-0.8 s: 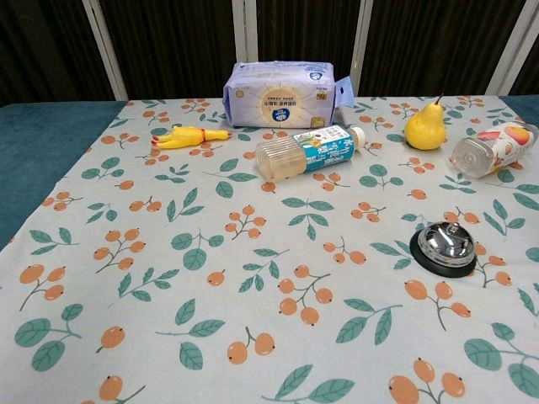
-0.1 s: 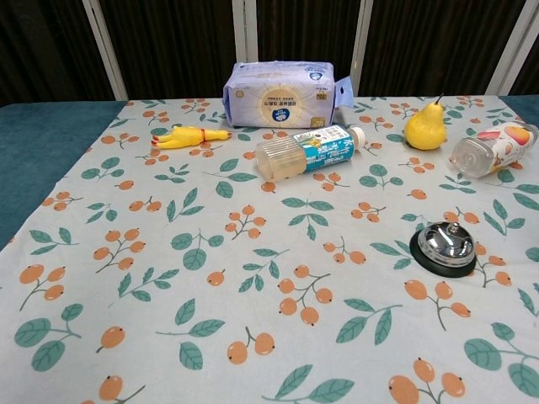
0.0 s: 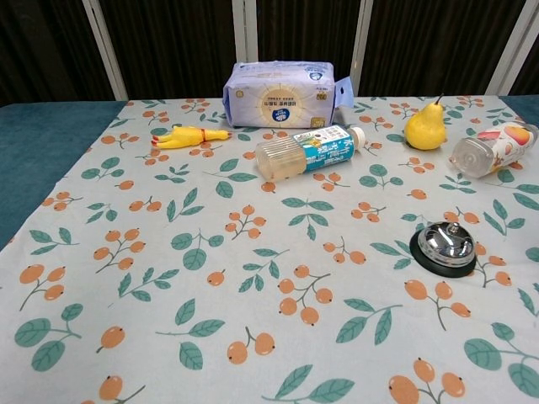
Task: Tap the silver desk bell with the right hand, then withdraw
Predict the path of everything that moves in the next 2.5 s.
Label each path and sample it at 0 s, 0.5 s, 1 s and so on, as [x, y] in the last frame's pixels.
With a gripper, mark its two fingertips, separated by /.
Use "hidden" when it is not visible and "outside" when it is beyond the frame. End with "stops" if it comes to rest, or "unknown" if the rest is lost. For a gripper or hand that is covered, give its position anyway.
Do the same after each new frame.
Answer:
right gripper: outside [509, 180]/[515, 173] [467, 207]/[475, 199] [454, 218]/[463, 212] [451, 220]/[460, 213] outside

